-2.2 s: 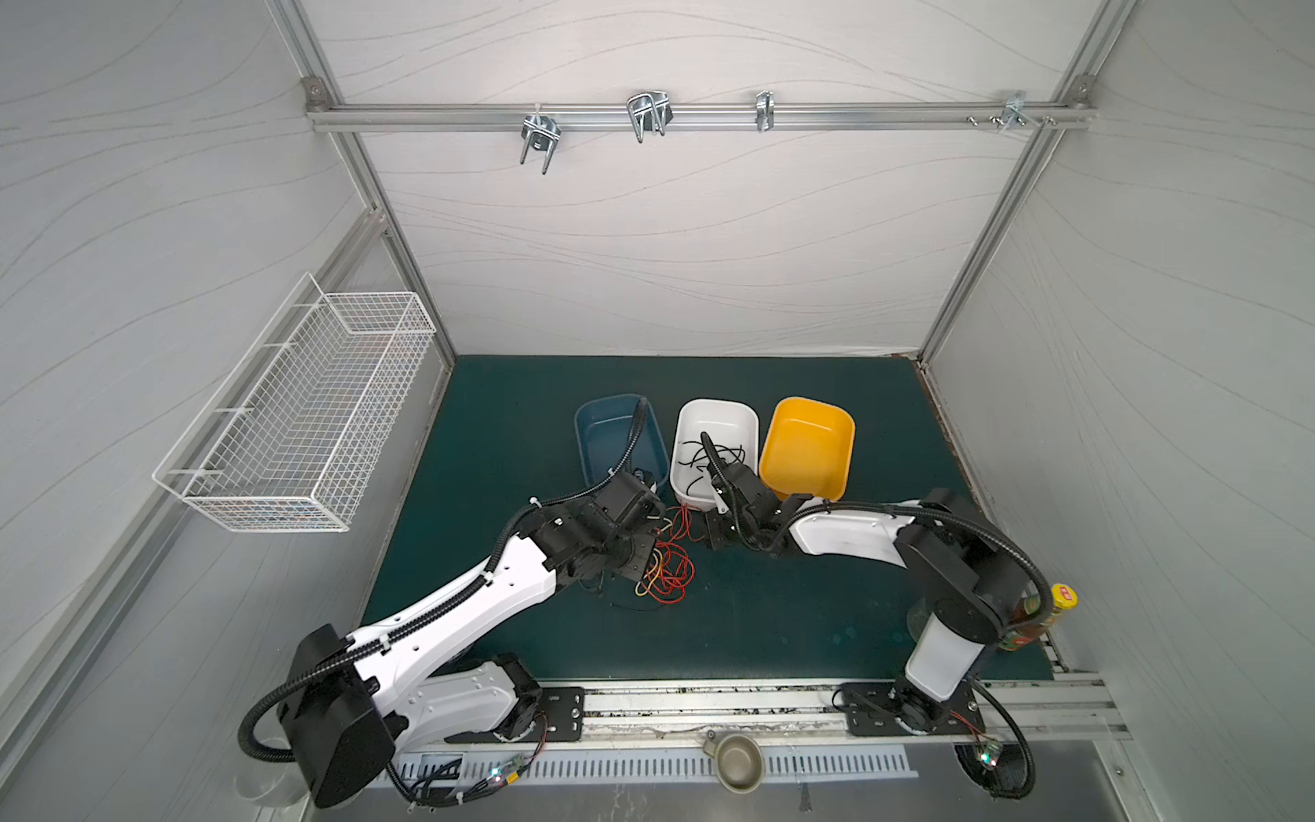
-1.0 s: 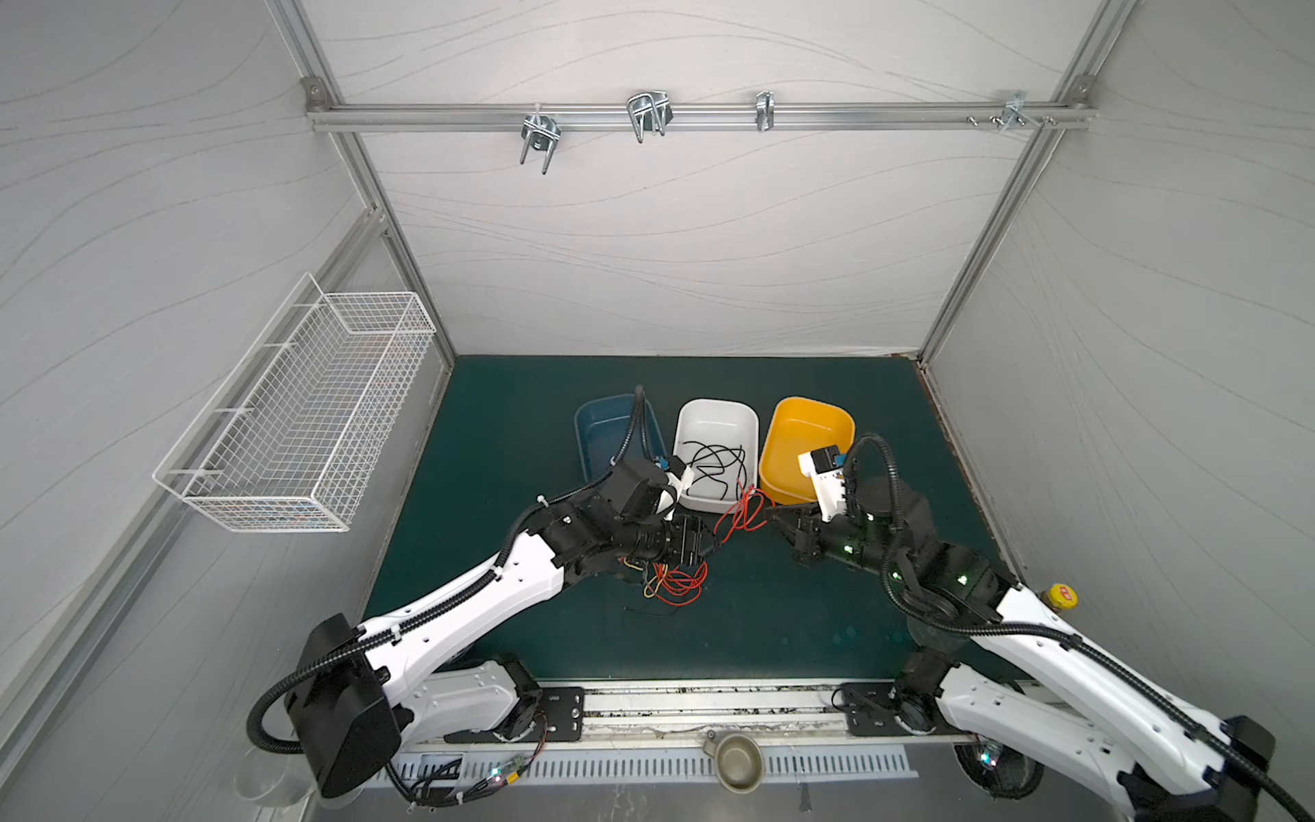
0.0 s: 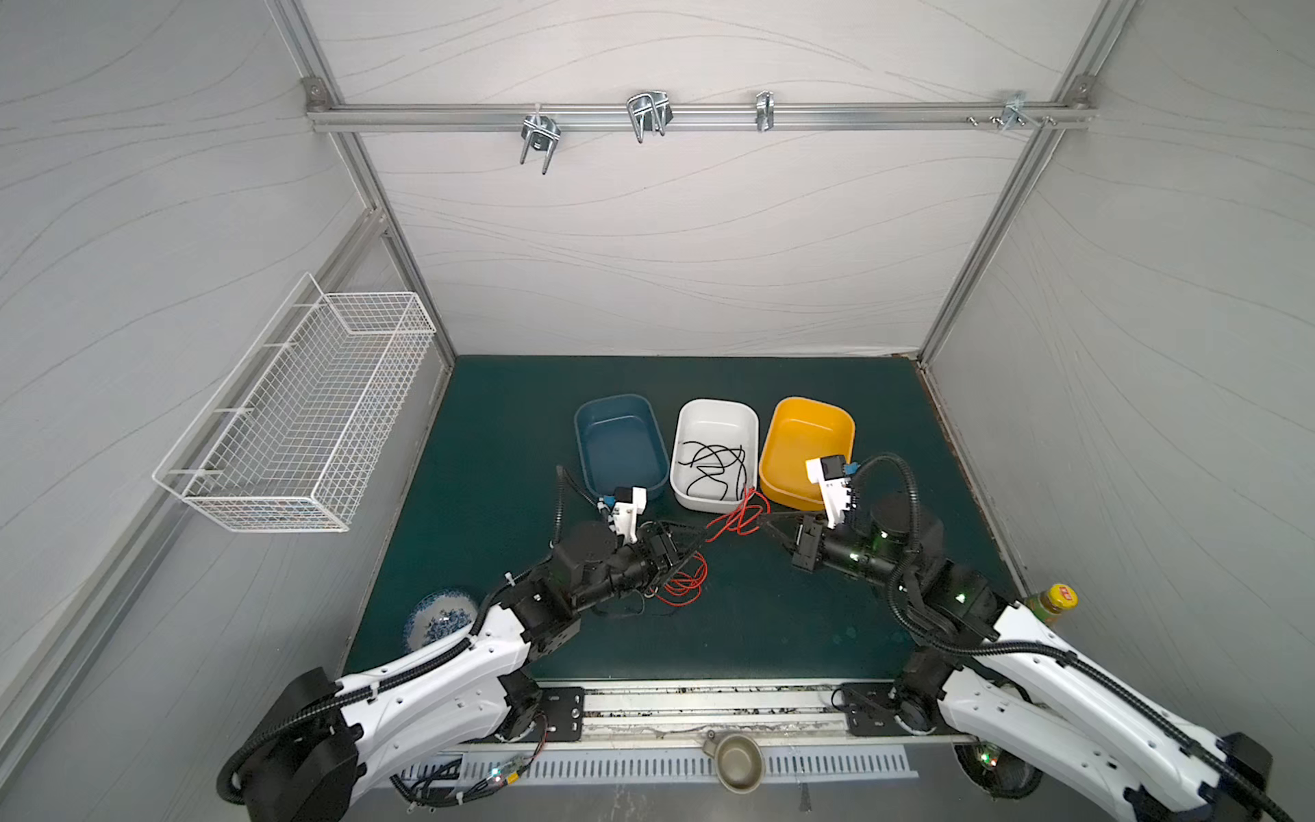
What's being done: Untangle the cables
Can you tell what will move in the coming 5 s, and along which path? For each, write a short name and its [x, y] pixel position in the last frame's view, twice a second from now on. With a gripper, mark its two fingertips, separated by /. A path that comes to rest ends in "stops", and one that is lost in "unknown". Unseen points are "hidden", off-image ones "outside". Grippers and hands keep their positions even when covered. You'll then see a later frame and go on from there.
red cable: [738, 516] [734, 520] [729, 524] [736, 532] [768, 530] [807, 490] [816, 445] [812, 440] [798, 453] [796, 466] [799, 471]
left gripper: [701, 532]/[694, 551] [697, 534]/[691, 552] [692, 536]/[688, 553] [657, 551]/[657, 563] [635, 561]/[635, 573] [634, 536]/[634, 563] [610, 539]/[608, 577] [597, 550]/[595, 589] stops
right gripper: [758, 520]/[760, 526] [756, 524]/[758, 530] [754, 528]/[756, 534] [787, 532]/[789, 540] [826, 524]/[826, 532] [843, 478]/[843, 486] [855, 435]/[856, 443] [842, 425]/[844, 433] [819, 432]/[821, 440] [803, 444]/[805, 456] [779, 452]/[783, 476]

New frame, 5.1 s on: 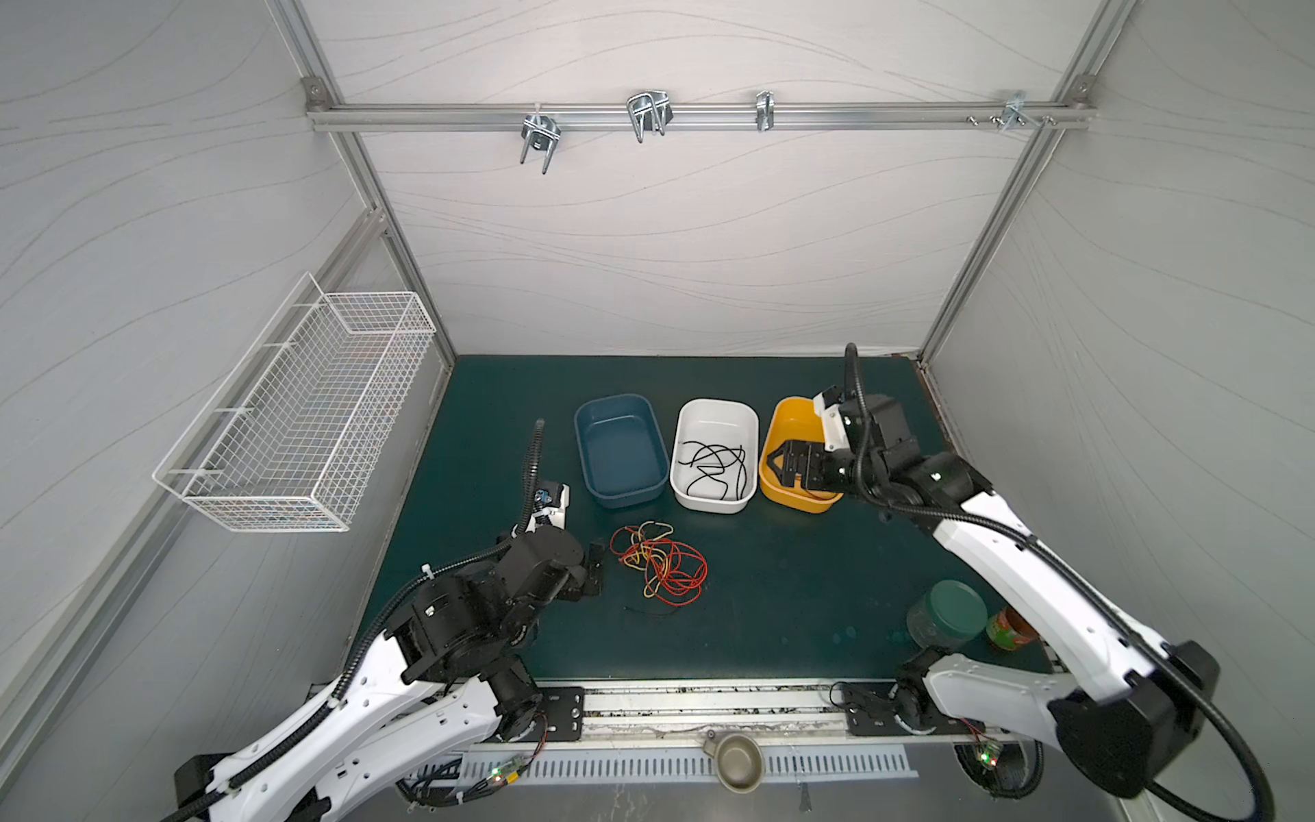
red cable: [674, 569] [674, 569] [672, 569] [666, 569] [662, 567] [662, 567] [663, 566] [669, 562] [680, 557] [686, 532] [691, 505]
left gripper: [604, 551]/[600, 590] [601, 551]/[599, 591] [598, 551]/[596, 592] [598, 551]/[596, 592] [600, 553]/[598, 594] [604, 557]/[602, 598] [610, 563]/[607, 603] [616, 568]/[612, 607] [621, 572]/[617, 608] [626, 576]/[622, 611] [633, 580]/[627, 617]
right gripper: [773, 454]/[777, 481] [733, 514]/[739, 548] [698, 556]/[702, 592] [666, 560]/[672, 594] [656, 565]/[662, 593] [658, 570]/[662, 588] [665, 571]/[667, 581] [681, 560]/[684, 570] [694, 542]/[696, 551] [702, 513]/[704, 521] [708, 488]/[710, 494]

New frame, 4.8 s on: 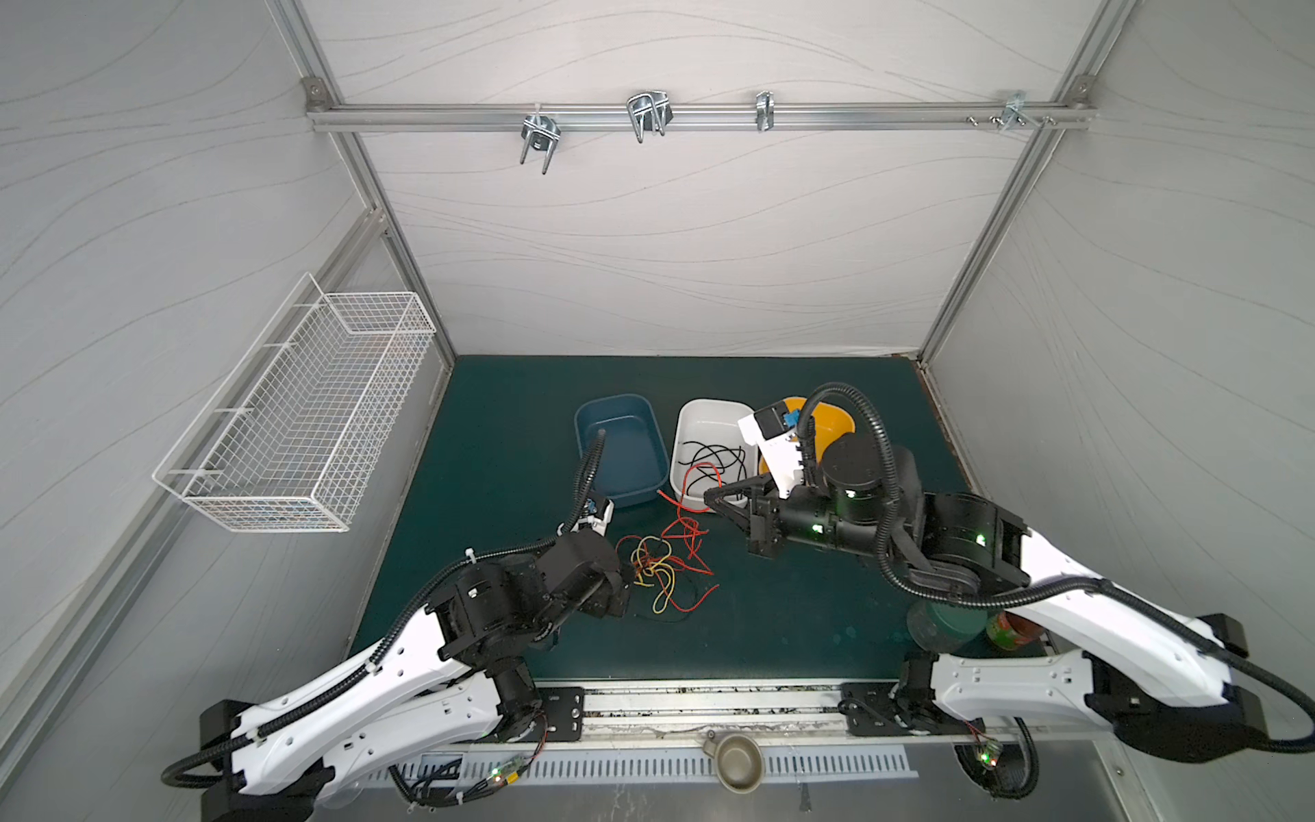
red cable: [688, 514] [694, 495] [697, 501] [696, 503] [692, 509] [687, 516] [691, 518] [705, 513] [735, 506] [761, 505] [777, 508]
left gripper: [629, 577]/[625, 612] [637, 584]/[629, 623] [686, 596]/[666, 633] [702, 572]/[690, 611] [708, 567]/[696, 603] [700, 562]/[693, 595] [693, 561]/[689, 591] [690, 561]/[686, 589] [683, 569]/[679, 591] [677, 581]/[673, 599] [676, 592]/[670, 608]
right gripper: [705, 495]/[707, 501] [711, 479]/[713, 485] [711, 483]/[713, 489] [710, 484]/[712, 491] [706, 493]/[708, 499] [703, 505]/[705, 511] [708, 506]/[710, 512] [724, 503]/[726, 509] [779, 494]/[781, 500] [805, 498]/[807, 505] [791, 516]/[793, 524]

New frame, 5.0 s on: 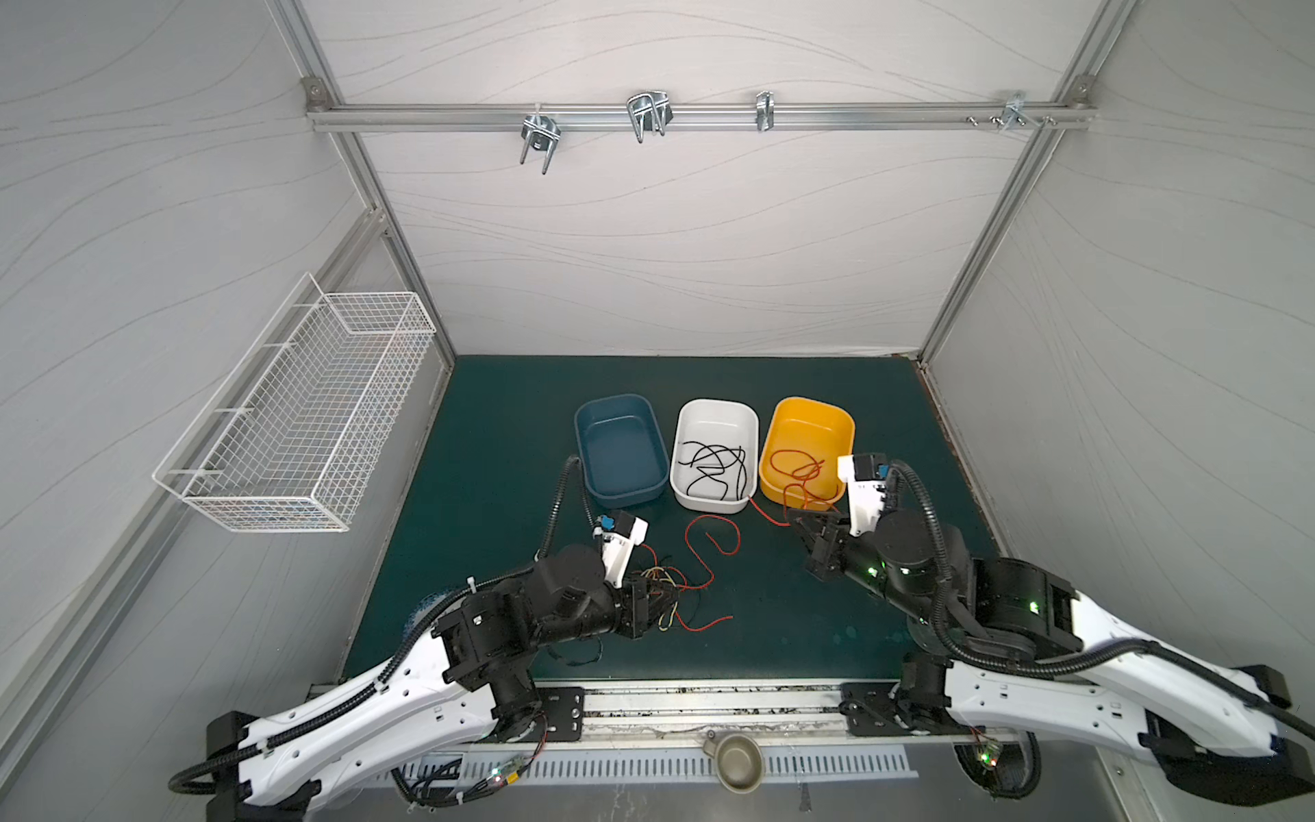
red cable: [777, 508] [786, 517] [823, 480] [817, 433] [808, 425] [807, 443] [803, 459] stops
red cable: [697, 553] [683, 557] [675, 559] [671, 563] stops
left gripper: [676, 592]/[670, 608] [663, 589]/[660, 613] [619, 556]/[616, 598] [615, 519]/[611, 559] [621, 490]/[620, 526] [609, 492]/[609, 527] [613, 496]/[613, 530] [616, 497]/[616, 532] [618, 499]/[618, 534] stops
right gripper: [791, 516]/[793, 524] [817, 498]/[819, 506] [835, 455]/[837, 464] [831, 406]/[833, 415] [827, 393]/[829, 401] [821, 415]/[824, 423] [820, 440]/[822, 449] [820, 452]/[822, 462] [822, 448]/[824, 471] [789, 442]/[791, 473] [744, 528]/[750, 563]

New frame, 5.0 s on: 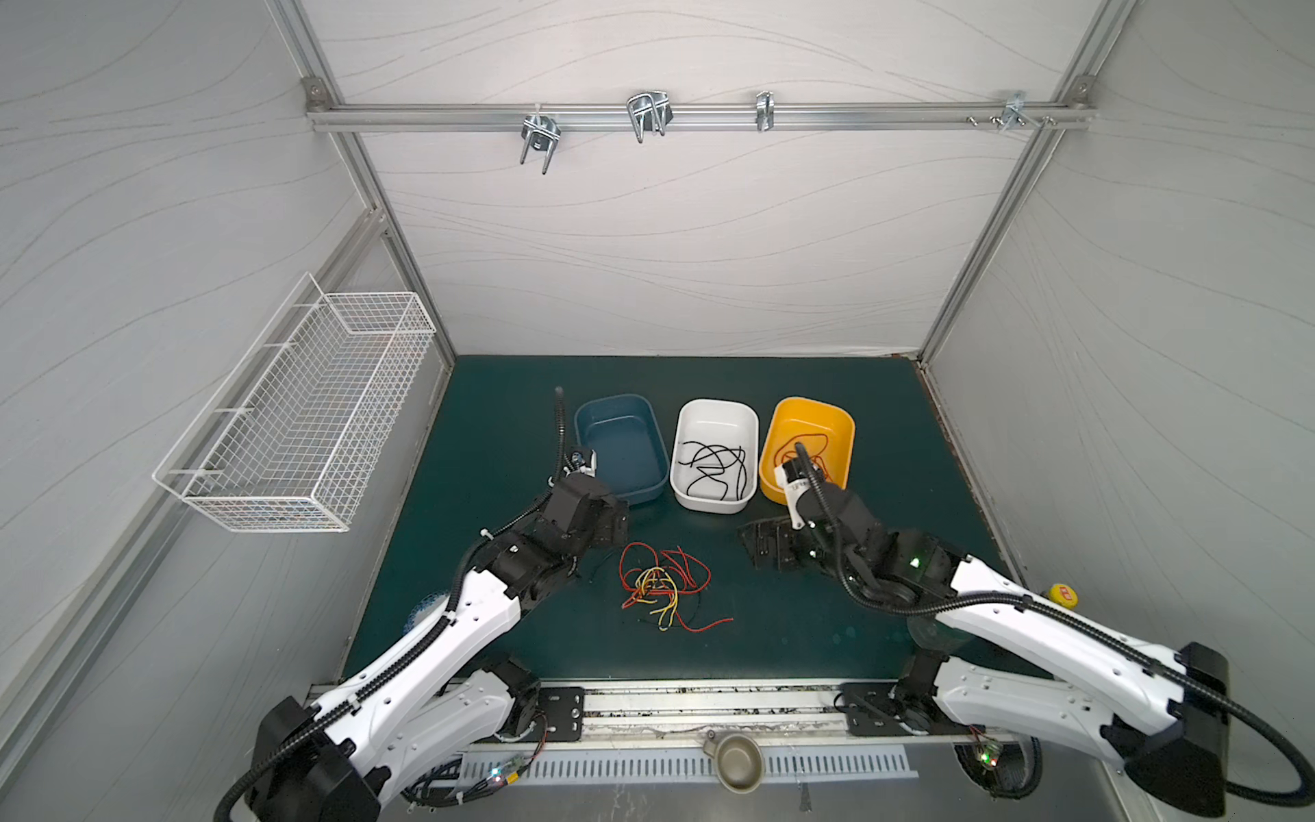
red cable: [668, 569] [668, 569] [668, 569] [668, 569] [668, 569] [668, 569] [670, 568] [683, 558] [718, 530] [773, 501] [749, 479]
red cable: [670, 598] [670, 598] [670, 598] [670, 598] [670, 598] [670, 598] [670, 598] [672, 597] [697, 588] [749, 573] [727, 574]
yellow cable: [655, 594] [655, 594] [655, 594] [655, 594] [655, 594] [655, 594] [655, 594] [659, 593] [688, 582] [746, 559] [718, 558]
black cable: [653, 582] [653, 582] [653, 582] [653, 582] [653, 582] [653, 582] [653, 582] [658, 582] [694, 580] [752, 566] [733, 567]
right gripper: [744, 528]/[750, 563] [680, 594]/[692, 629] [670, 588]/[682, 621] [670, 582]/[682, 614] [675, 577]/[684, 601] [682, 578]/[686, 590] [697, 578]/[701, 589] [736, 554]/[738, 564] [780, 501]/[782, 510] [790, 462]/[792, 470] [784, 426]/[786, 434]

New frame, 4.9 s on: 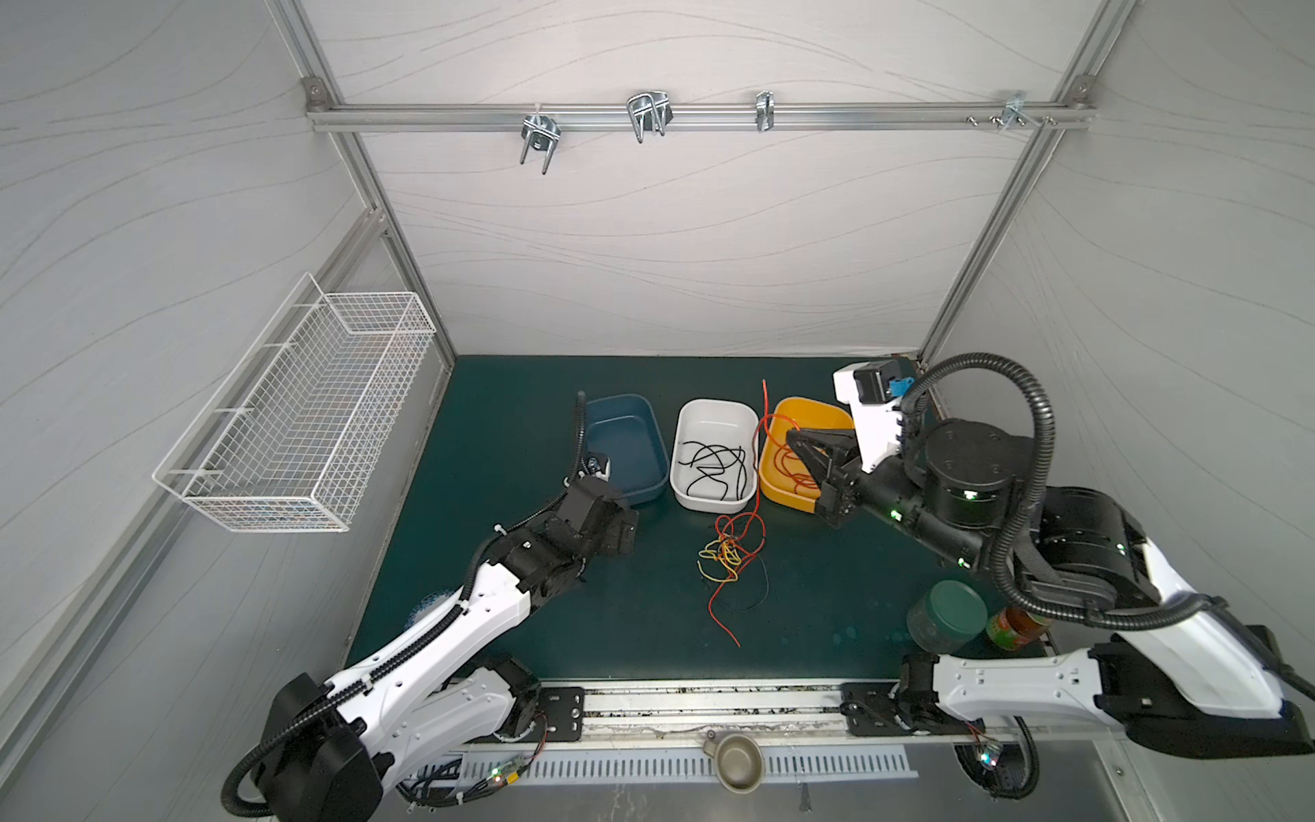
red cable: [752, 485] [738, 454] [720, 461] [718, 473] [721, 476] [745, 489] [774, 503] [803, 518] [793, 571] [787, 577] [785, 586]
red cable: [729, 573] [717, 577] [704, 585] [707, 592] [707, 595] [688, 595] [665, 595] [641, 594] [598, 594] stops
yellow cable: [721, 557] [705, 561] [690, 566] [695, 562] [696, 570] [689, 575] [681, 581] [672, 586] [639, 602] stops
black cable: [738, 567] [717, 567] [696, 570] [694, 571] [691, 571] [677, 565] [660, 558] [643, 551] [694, 473] [709, 460] [717, 464]
left gripper: [637, 514]/[631, 551] [639, 518]/[633, 555] [671, 542]/[663, 580] [702, 573]/[685, 601] [699, 570]/[688, 585] [686, 557]/[677, 569] [670, 543]/[662, 552] [653, 528]/[647, 536] [653, 458]/[649, 466] [694, 444]/[688, 454] [717, 442]/[709, 450]
right gripper: [787, 434]/[789, 442] [770, 395]/[773, 403] [752, 401]/[754, 409] [743, 410]/[745, 418] [747, 412]/[749, 421] [776, 434]/[778, 442] [811, 459]/[813, 468] [847, 485]/[849, 493] [812, 538]/[814, 549] [808, 567]/[812, 580] [803, 588]/[810, 604]

